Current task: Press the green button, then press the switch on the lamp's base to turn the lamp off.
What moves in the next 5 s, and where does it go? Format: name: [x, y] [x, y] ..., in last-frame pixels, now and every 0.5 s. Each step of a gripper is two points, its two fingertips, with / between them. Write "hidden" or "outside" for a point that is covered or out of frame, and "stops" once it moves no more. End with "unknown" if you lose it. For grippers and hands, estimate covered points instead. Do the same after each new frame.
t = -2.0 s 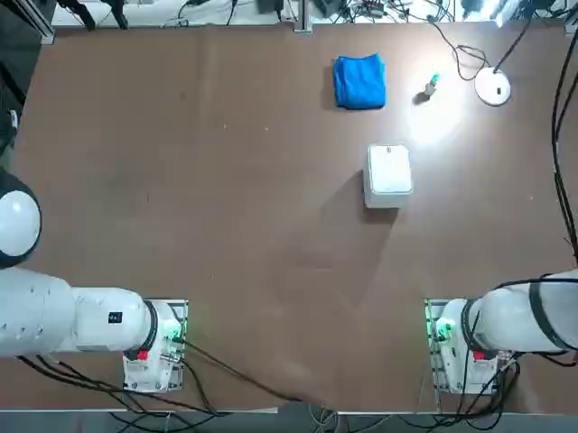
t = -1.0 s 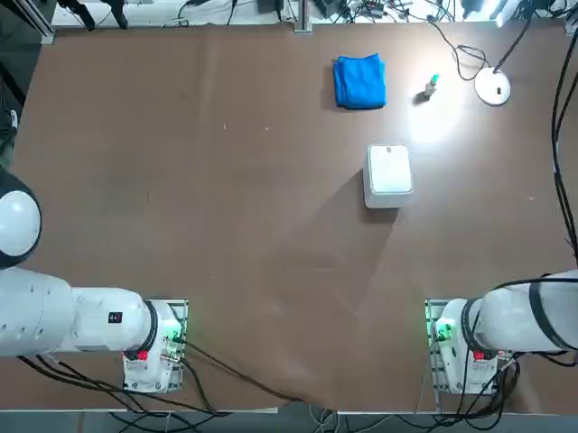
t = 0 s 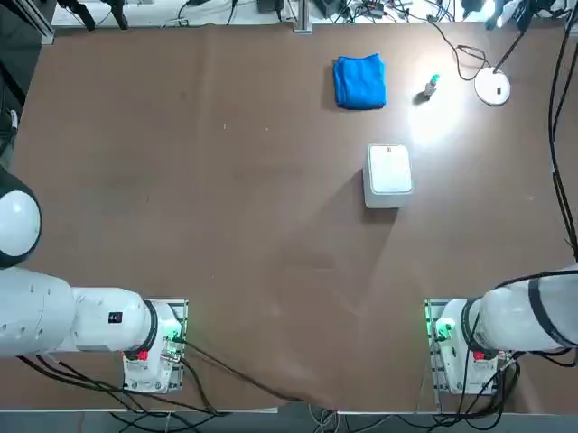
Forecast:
right gripper: [489, 28]/[521, 30] [488, 39]/[501, 39] [481, 42]/[489, 43] [450, 59]/[454, 60] [438, 66]/[443, 67] [436, 75]/[440, 76] [435, 75]/[440, 76] [435, 74]/[440, 75] [434, 75]/[439, 76] stops

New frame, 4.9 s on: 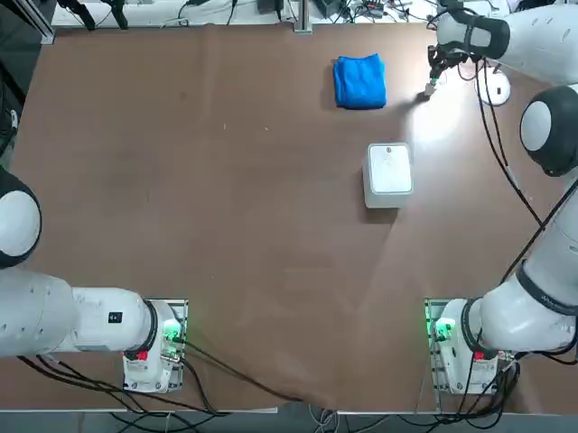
right gripper: [433, 78]/[437, 78] [431, 79]/[436, 80] [431, 81]/[435, 82] [431, 78]/[436, 79] [438, 68]/[442, 69] [464, 63]/[470, 64] [497, 76]/[502, 78] [523, 92]/[528, 93] [512, 91]/[516, 93] [500, 90]/[504, 92] [496, 90]/[500, 92]

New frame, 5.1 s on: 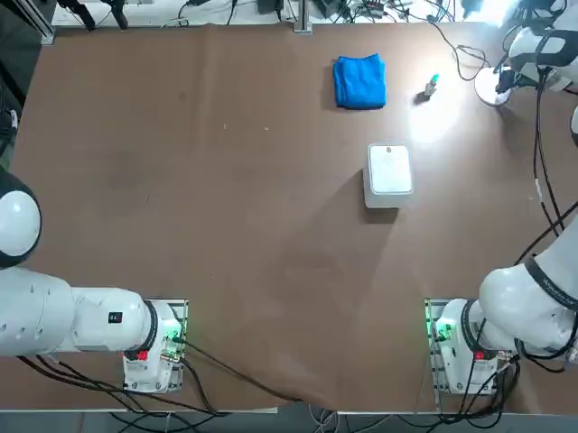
right gripper: [496, 90]/[499, 92] [495, 92]/[498, 94] [494, 93]/[498, 95] [494, 94]/[498, 95] [494, 94]/[497, 96] [493, 94]/[497, 96] [495, 93]/[500, 95] [505, 85]/[511, 88] [516, 70]/[536, 77] [473, 60]/[499, 69] [451, 29]/[482, 32]

